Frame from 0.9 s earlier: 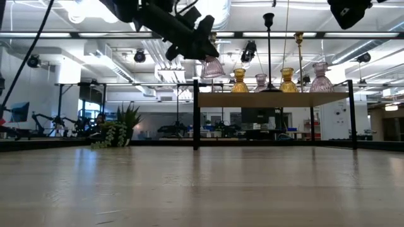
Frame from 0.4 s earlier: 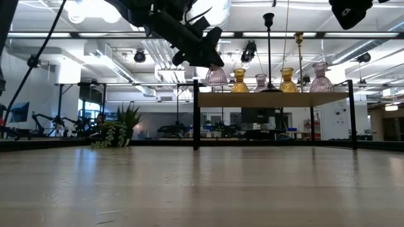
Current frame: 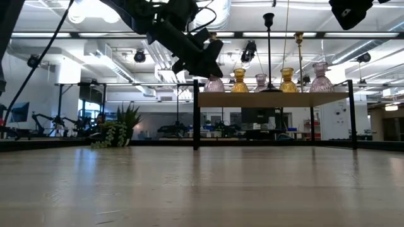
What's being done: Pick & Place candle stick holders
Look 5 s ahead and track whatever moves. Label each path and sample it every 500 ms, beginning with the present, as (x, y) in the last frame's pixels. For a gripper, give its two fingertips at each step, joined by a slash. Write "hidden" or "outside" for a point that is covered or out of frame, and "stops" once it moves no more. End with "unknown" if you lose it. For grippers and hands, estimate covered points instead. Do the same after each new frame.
robot's left gripper: (214, 72)/(220, 70) (215, 73)/(220, 72) (213, 74)/(222, 71) (212, 74)/(224, 70) (213, 46)/(224, 39) outside (130, 8)/(128, 6) (108, 38)/(108, 38) (110, 59)/(110, 59) (111, 71)/(111, 71) (111, 76)/(109, 75)
robot's right gripper: (334, 0)/(331, 3) (334, 0)/(331, 3) (334, 0)/(331, 3) (334, 0)/(331, 3) (334, 1)/(331, 4) (345, 4)/(342, 8) (344, 23)/(342, 26) (338, 28)/(335, 30) (344, 29)/(344, 29) (355, 43)/(355, 43) (360, 39)/(360, 39)

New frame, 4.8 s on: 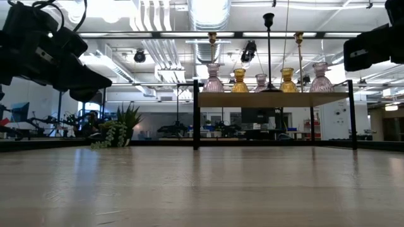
robot's left gripper: (111, 76)/(109, 74) (111, 76)/(109, 75) (111, 76)/(109, 75) (111, 76)/(109, 75) (110, 77)/(109, 75) (99, 53)/(98, 51) stops
robot's right gripper: (360, 39)/(360, 39) (361, 38)/(361, 38) (323, 53)/(323, 53) (322, 55)/(322, 55) stops

